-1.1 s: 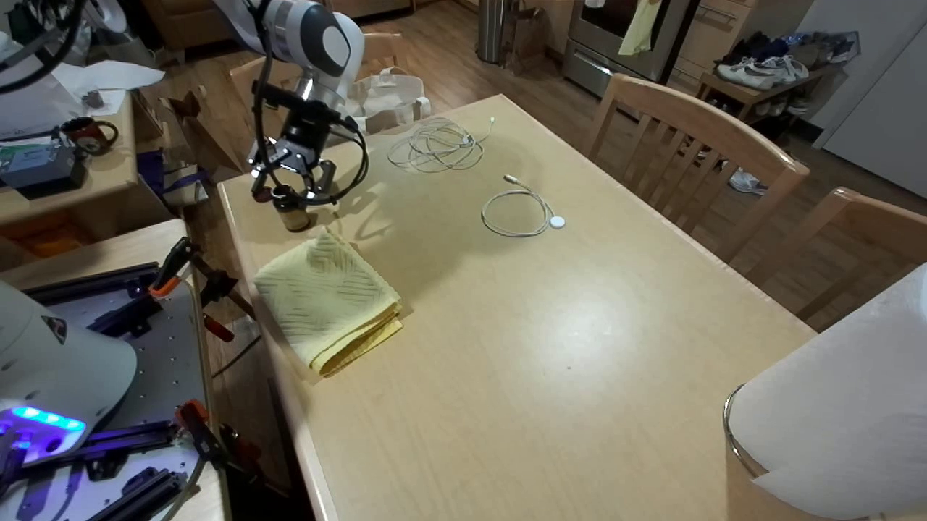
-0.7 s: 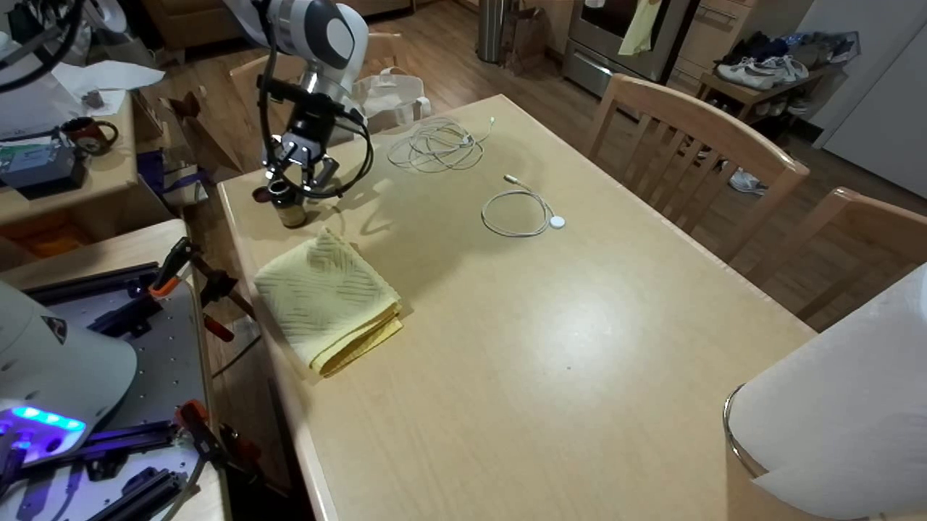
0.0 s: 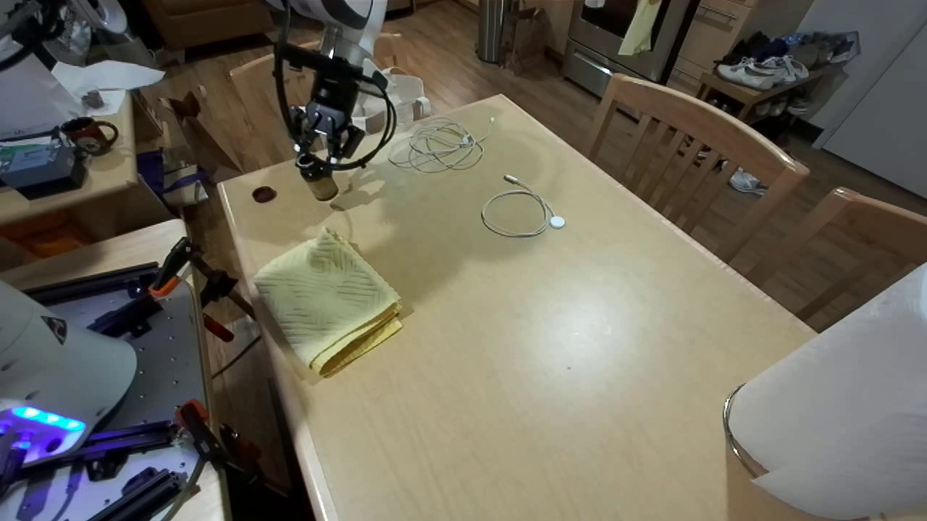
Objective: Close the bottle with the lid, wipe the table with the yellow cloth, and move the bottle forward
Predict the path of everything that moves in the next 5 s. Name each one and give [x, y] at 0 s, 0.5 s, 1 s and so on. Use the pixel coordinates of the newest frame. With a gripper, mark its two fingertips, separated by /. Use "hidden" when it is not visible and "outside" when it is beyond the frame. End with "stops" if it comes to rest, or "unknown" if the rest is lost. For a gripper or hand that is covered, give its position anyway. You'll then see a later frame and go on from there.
small brown bottle: [317, 178] [350, 147] [362, 158] [373, 156] [377, 154] [391, 152] [404, 152] [424, 155] [432, 153] [433, 154] [411, 162]
gripper: [326, 177]/[303, 169] [357, 145]/[335, 138] [369, 158]/[347, 150] [381, 157]/[359, 148] [382, 152]/[359, 144] [399, 151]/[376, 145] [413, 151]/[390, 147] [437, 150]/[412, 150] [444, 150]/[419, 150] [449, 146]/[422, 147] [442, 145]/[414, 145]

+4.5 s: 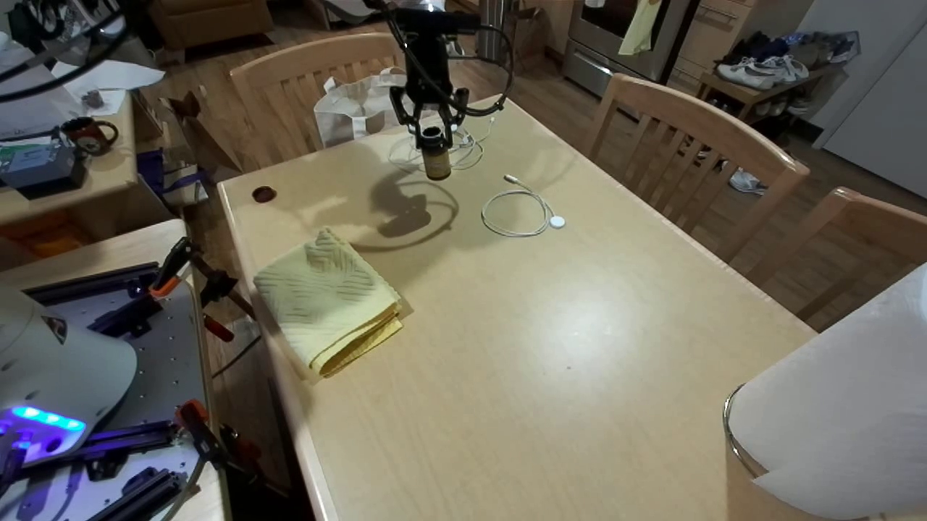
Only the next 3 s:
small brown bottle: [435, 153] [413, 161] [392, 169] [378, 182] stops
gripper: [449, 147]/[422, 147] [443, 144]/[416, 144] [402, 167]/[376, 165] [389, 179]/[363, 177] [388, 160]/[345, 149] [391, 134]/[350, 116] [395, 93]/[355, 74]

